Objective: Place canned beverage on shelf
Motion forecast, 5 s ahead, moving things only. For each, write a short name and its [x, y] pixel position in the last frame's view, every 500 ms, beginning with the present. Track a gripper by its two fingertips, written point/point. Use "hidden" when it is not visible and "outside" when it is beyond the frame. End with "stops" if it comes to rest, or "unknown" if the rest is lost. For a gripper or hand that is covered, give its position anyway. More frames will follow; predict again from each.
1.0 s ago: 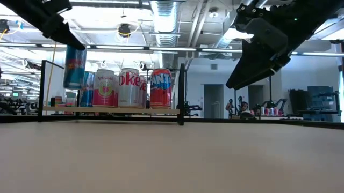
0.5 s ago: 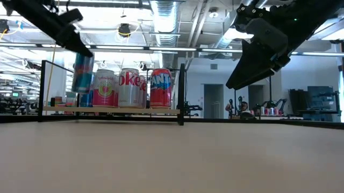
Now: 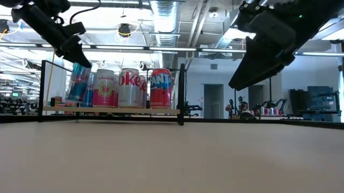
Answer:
blue Red Bull can: [78, 81] [80, 85] [81, 86] [82, 86] [83, 86] [86, 87] [86, 87] [86, 87] [82, 87] [77, 86] [76, 86]
robot's left gripper: [87, 65]/[90, 65] [88, 70]/[91, 69] [88, 70]/[91, 70] [85, 65]/[89, 65] [86, 67]/[89, 69] [85, 60]/[88, 61] [95, 51]/[98, 51] [99, 67]/[99, 67] [98, 70]/[98, 70] [91, 68]/[91, 68] [87, 61]/[87, 61]
robot's right gripper: [230, 87]/[236, 89] [232, 82]/[236, 86] [231, 82]/[236, 86] [231, 81]/[236, 86] [231, 82]/[236, 86] [231, 82]/[236, 86] [226, 83]/[232, 87] [224, 87]/[229, 88] stops

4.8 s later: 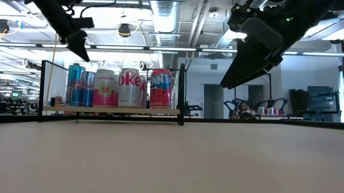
robot's left gripper: [88, 61]/[88, 61] [97, 48]/[97, 48] [88, 16]/[88, 16] [88, 33]/[88, 33] [92, 57]/[92, 57] stops
robot's right gripper: [221, 86]/[227, 88] [215, 80]/[222, 84] [175, 9]/[181, 22] outside [222, 36]/[222, 36] [242, 57]/[242, 58] [255, 61]/[255, 61] [263, 79]/[263, 80] stops

